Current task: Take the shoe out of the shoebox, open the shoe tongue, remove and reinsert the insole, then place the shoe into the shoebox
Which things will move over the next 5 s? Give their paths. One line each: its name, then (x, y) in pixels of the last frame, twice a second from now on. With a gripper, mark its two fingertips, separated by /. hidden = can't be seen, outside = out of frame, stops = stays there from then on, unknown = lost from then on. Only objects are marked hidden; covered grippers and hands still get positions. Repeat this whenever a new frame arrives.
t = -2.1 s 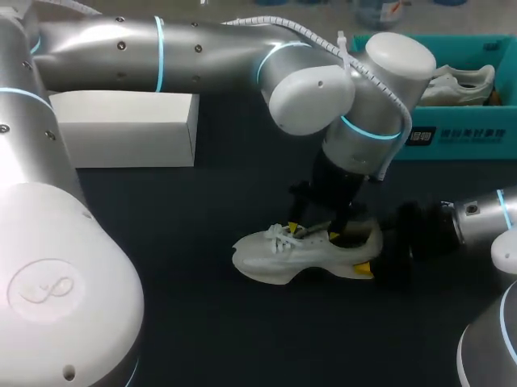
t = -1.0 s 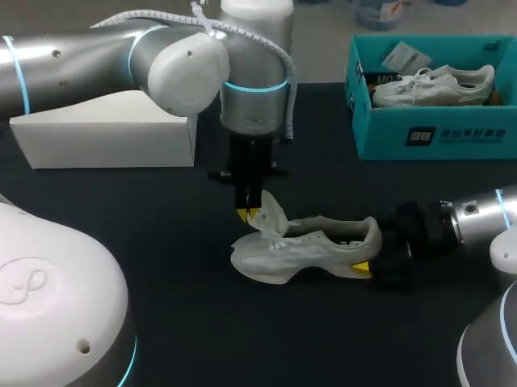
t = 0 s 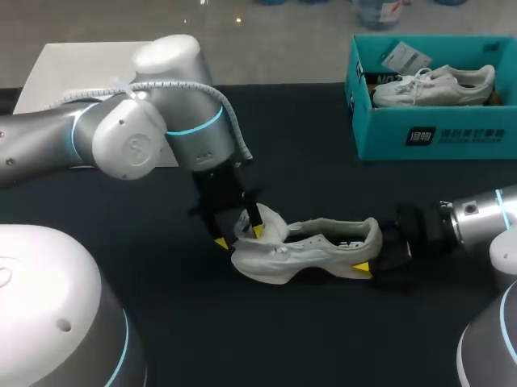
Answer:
robot's left gripper: (229, 246)/(254, 237) (233, 215)/(276, 212) (244, 195)/(280, 210) (276, 189)/(293, 209) (297, 196)/(298, 200) (312, 197)/(312, 197) (323, 202)/(323, 203) (331, 214)/(331, 214) (345, 238)/(345, 238) (341, 244)/(341, 245) (332, 252)/(332, 253)

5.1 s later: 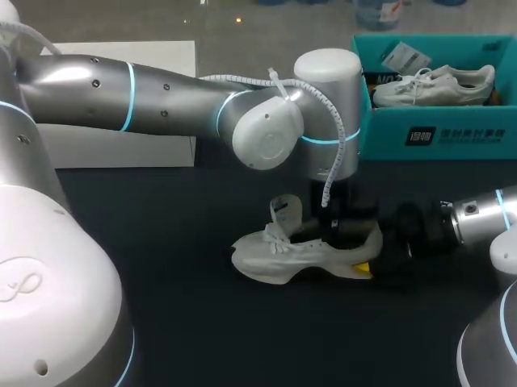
blue and black insole: hidden hidden (308, 253) (308, 252) (309, 251) (310, 249) (312, 246) stops
robot's left gripper: (331, 255)/(331, 258) (332, 250)/(330, 265) (331, 257)/(331, 258) (329, 249)/(329, 250) (329, 245)/(329, 246) (329, 232)/(329, 232) (324, 220)/(324, 220) (332, 199)/(329, 218) (339, 210)/(336, 244) (342, 229)/(342, 247) (343, 232)/(345, 249)

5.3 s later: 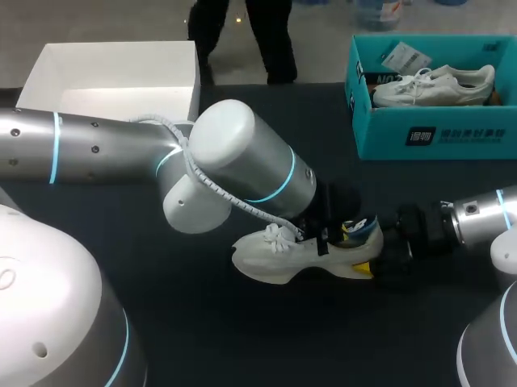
blue and black insole: (314, 243) (319, 238) (323, 236) (329, 231) (336, 217) (343, 203) (355, 179) (346, 170) (332, 157) (330, 146) (331, 148)
robot's left gripper: (344, 236)/(344, 240) (349, 226)/(349, 228) (341, 221)/(343, 231) (343, 231)/(345, 240) (350, 226)/(350, 228) (361, 188)/(362, 189) (371, 167)/(371, 169) (367, 160)/(367, 161) (339, 129)/(340, 130) (337, 119)/(337, 120) (334, 122)/(334, 122)

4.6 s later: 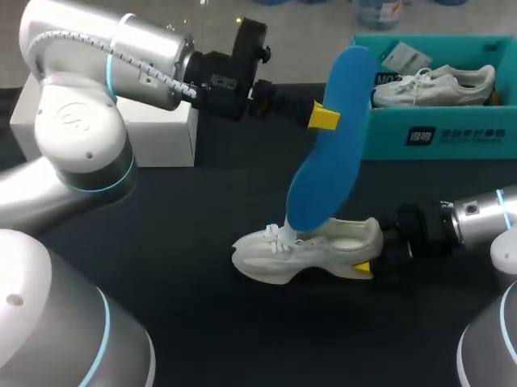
blue and black insole: (331, 143) (331, 149) (324, 149) (319, 148) stops
robot's left gripper: (336, 120)/(336, 121) (334, 122)/(334, 122) (322, 119)/(321, 119) (313, 114)/(312, 115) stops
robot's right gripper: (354, 268)/(353, 239) (354, 268)/(353, 239) (354, 268)/(353, 239) (354, 268)/(353, 239) (354, 268)/(353, 239) (355, 271)/(353, 237) (364, 267)/(362, 235) (365, 248)/(366, 218) (362, 250)/(365, 219) (365, 252)/(365, 220) (367, 254)/(365, 222)

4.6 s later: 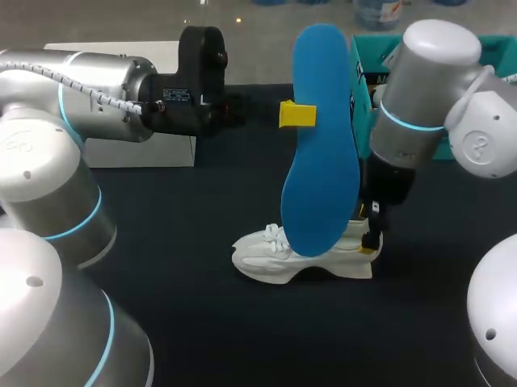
white sneaker: (307, 252) (307, 252) (307, 252) (307, 252) (307, 252) (307, 250) (308, 246) (298, 227) (296, 212) (300, 207) (293, 219)
robot's right gripper: (365, 252)/(365, 220) (366, 254)/(365, 222) (367, 252)/(365, 219) (359, 234)/(354, 201) (333, 234)/(326, 204) (322, 232)/(320, 221) (325, 228)/(325, 227) (322, 215)/(323, 214) (313, 208)/(314, 207) (311, 207)/(312, 207) (304, 223)/(306, 223)

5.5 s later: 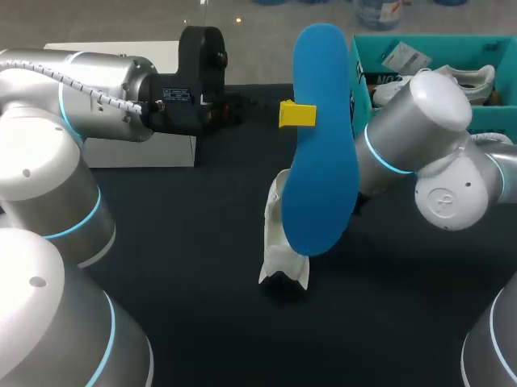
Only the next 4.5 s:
blue and black insole: (321, 146) (321, 146) (321, 146) (321, 146) (321, 146) (321, 146) (321, 146) (321, 146) (322, 115) (327, 110)
robot's left gripper: (315, 115)/(314, 115) (315, 115)/(314, 115) (315, 115)/(314, 115) (315, 115)/(314, 115) (315, 115)/(314, 115) (315, 115)/(314, 115) (315, 115)/(314, 115) (315, 115)/(314, 115) (315, 103)/(315, 104) (321, 100)/(321, 102)
robot's right gripper: (299, 231)/(300, 231) (284, 218)/(306, 224) (294, 195)/(325, 204) (297, 195)/(329, 204) (305, 178)/(330, 197) (334, 152)/(340, 181) (341, 107)/(343, 141) (341, 108)/(341, 140) (346, 99)/(342, 137) (352, 94)/(346, 134)

